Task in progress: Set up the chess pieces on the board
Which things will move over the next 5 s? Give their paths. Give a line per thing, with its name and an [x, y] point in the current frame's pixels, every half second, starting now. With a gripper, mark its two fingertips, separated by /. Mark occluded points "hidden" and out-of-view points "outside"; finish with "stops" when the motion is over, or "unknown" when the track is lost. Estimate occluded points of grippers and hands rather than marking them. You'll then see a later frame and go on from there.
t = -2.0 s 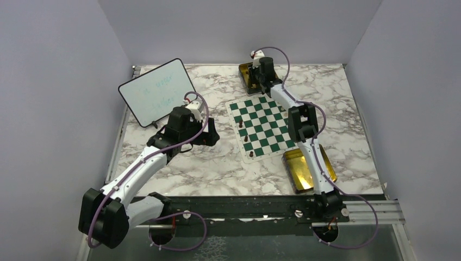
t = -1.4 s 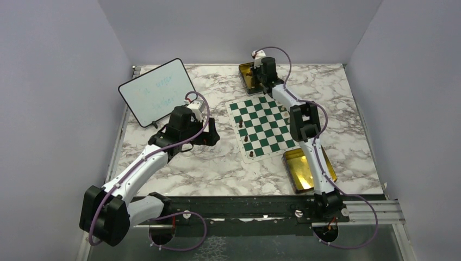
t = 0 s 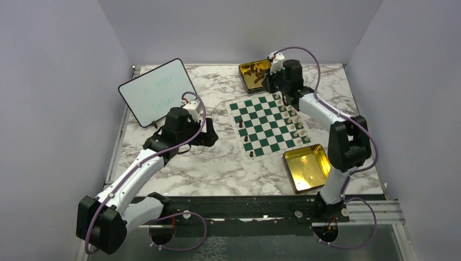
dark chess pawn: [264, 84] [262, 118] [259, 137] [260, 148] [259, 149] stops
robot's right gripper: [262, 83]/[264, 83] [261, 121]/[262, 121] [258, 134]/[259, 133] [261, 145]/[263, 145] [259, 147]/[260, 146] [258, 148]/[259, 147] stops

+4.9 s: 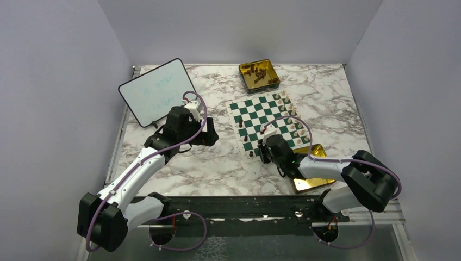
robot's right gripper: [258, 151]/[260, 150] [256, 152]/[262, 149] [256, 147]/[264, 144] [248, 123]/[256, 120] [249, 92]/[256, 90] [252, 72]/[259, 71] [257, 73]/[264, 72] [257, 75]/[264, 74] [257, 77]/[263, 77] [257, 77]/[262, 77] [260, 76]/[263, 76]

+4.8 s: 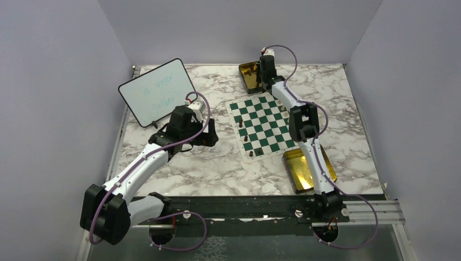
tall dark chess piece: hidden hidden hidden [263, 73] [260, 81] [255, 90] [255, 91] [257, 91] [257, 93] stops
robot's left gripper: [199, 136]/[218, 139] [199, 136]/[218, 139] [199, 135]/[218, 138] [198, 135]/[217, 138] [205, 121]/[222, 121] [228, 104]/[241, 101] [242, 97]/[255, 97] [247, 95]/[259, 96] [254, 94]/[256, 94] [250, 96]/[258, 97] [253, 101]/[261, 102]
robot's right gripper: [259, 76]/[263, 76] [261, 76]/[264, 76] [262, 73]/[265, 73] [262, 67]/[265, 68] [260, 80]/[262, 81] [254, 90]/[256, 92] [254, 89]/[254, 92] [254, 89]/[254, 91] [253, 94]/[254, 97] stops

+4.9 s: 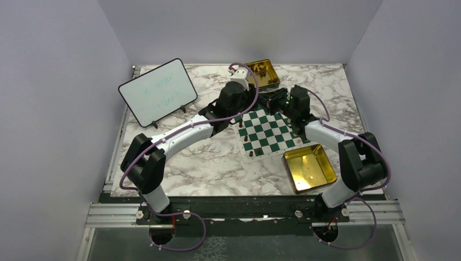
robot's left gripper: [252, 98]/[259, 98] [252, 105]/[261, 107] [255, 101]/[261, 102] [253, 99]/[258, 100] [253, 101]/[255, 101] [245, 107]/[247, 108] [240, 120]/[242, 120] [243, 123]/[245, 124] [243, 124]/[245, 125] [244, 125]/[246, 125] [243, 128]/[245, 129]
robot's right gripper: [254, 95]/[254, 98] [254, 94]/[254, 97] [254, 94]/[255, 96] [254, 94]/[254, 96] [254, 97]/[255, 102] [259, 106]/[264, 111] [265, 124]/[279, 127] [271, 129]/[285, 130] stops

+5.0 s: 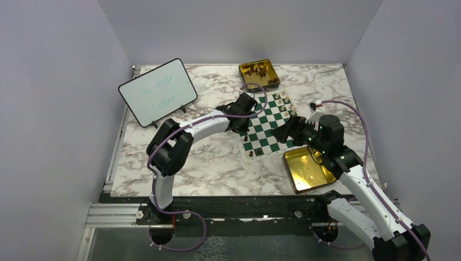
robot's left gripper: [243, 128]/[245, 129] [243, 129]/[244, 130] [243, 130]/[245, 130] [240, 130]/[245, 131] [239, 126]/[248, 128] [236, 113]/[253, 115] [201, 116]/[220, 113] [187, 131]/[206, 129] stops
robot's right gripper: [272, 130]/[287, 132] [272, 130]/[287, 131] [272, 130]/[287, 131] [273, 131]/[287, 132] [272, 133]/[287, 134] [273, 134]/[288, 136] [268, 127]/[282, 129] [250, 126]/[261, 125] [245, 108]/[253, 107] [253, 70]/[261, 69] [258, 74]/[264, 72]

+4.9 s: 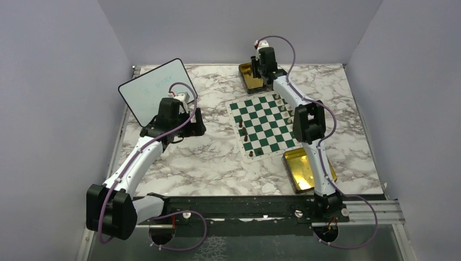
dark chess pawn: hidden hidden hidden hidden hidden hidden [257, 112] [256, 130] [256, 137] [255, 140] [256, 142]
robot's right gripper: [255, 71]/[262, 70] [262, 71]/[268, 70] [259, 74]/[264, 73] [259, 73]/[261, 73] [261, 65]/[263, 65] [265, 79]/[267, 78] [257, 108]/[259, 108] [258, 131]/[260, 130] [255, 134]/[257, 133] [254, 139]/[256, 139] [255, 140]/[256, 139]

